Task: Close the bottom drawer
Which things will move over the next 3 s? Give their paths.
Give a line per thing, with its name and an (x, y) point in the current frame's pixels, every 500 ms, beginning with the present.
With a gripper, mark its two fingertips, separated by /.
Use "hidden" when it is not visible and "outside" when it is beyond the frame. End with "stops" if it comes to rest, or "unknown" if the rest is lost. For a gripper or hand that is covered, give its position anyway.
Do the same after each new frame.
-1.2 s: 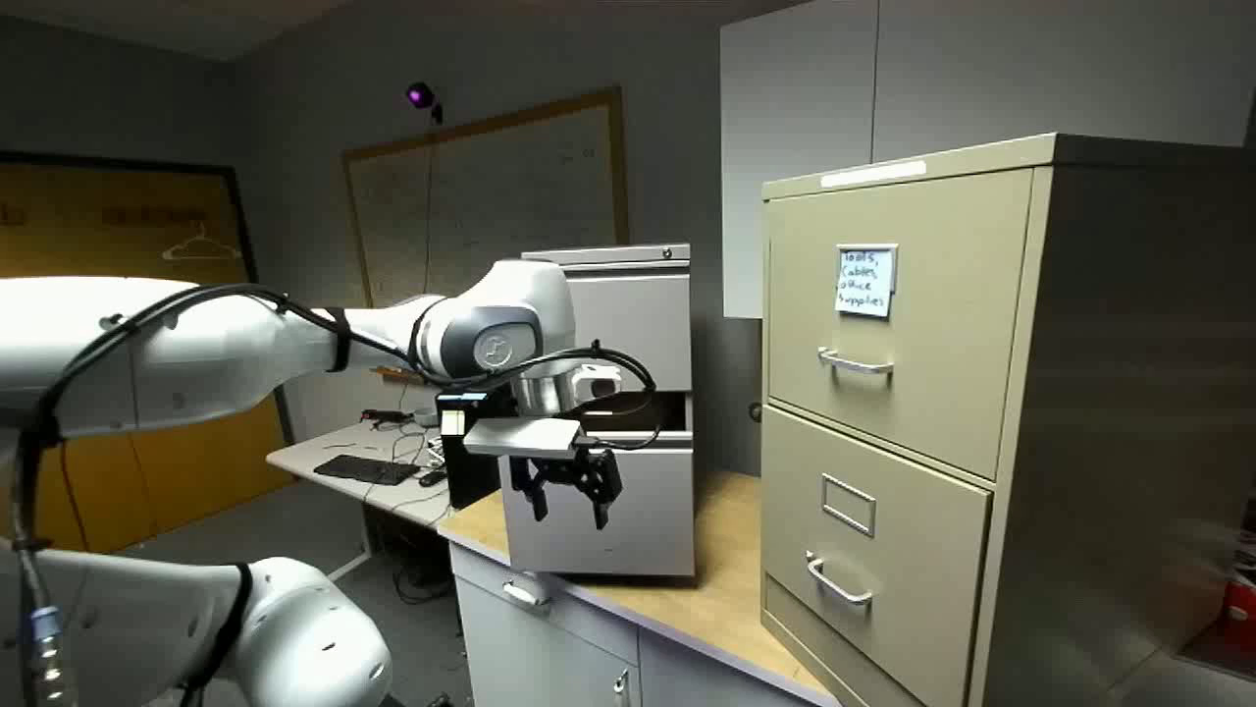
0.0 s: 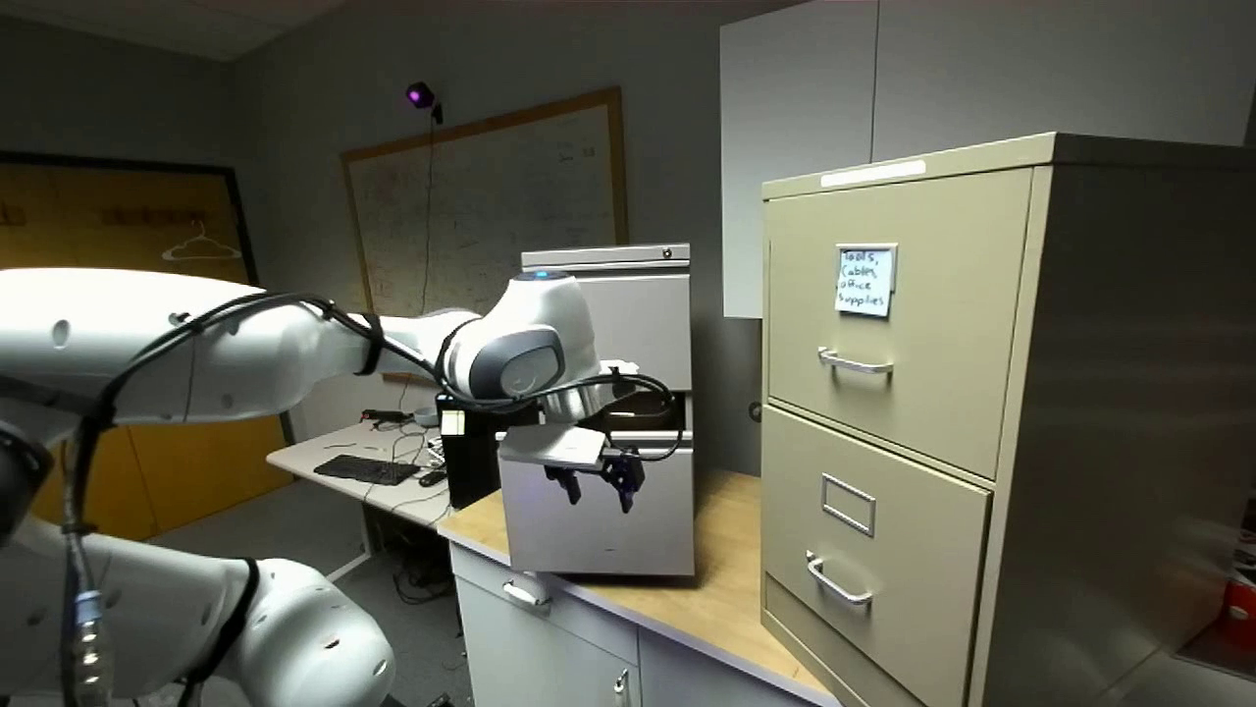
grey file cabinet drawer: (599, 505) (599, 505) (599, 503) (603, 492) (606, 480) (609, 470) (612, 459)
gripper: (628, 510)/(579, 503) (638, 499)/(621, 493) (632, 462)/(631, 462) (632, 441)/(632, 440) (633, 428)/(633, 428) (636, 419)/(636, 419) (639, 411)/(638, 411)

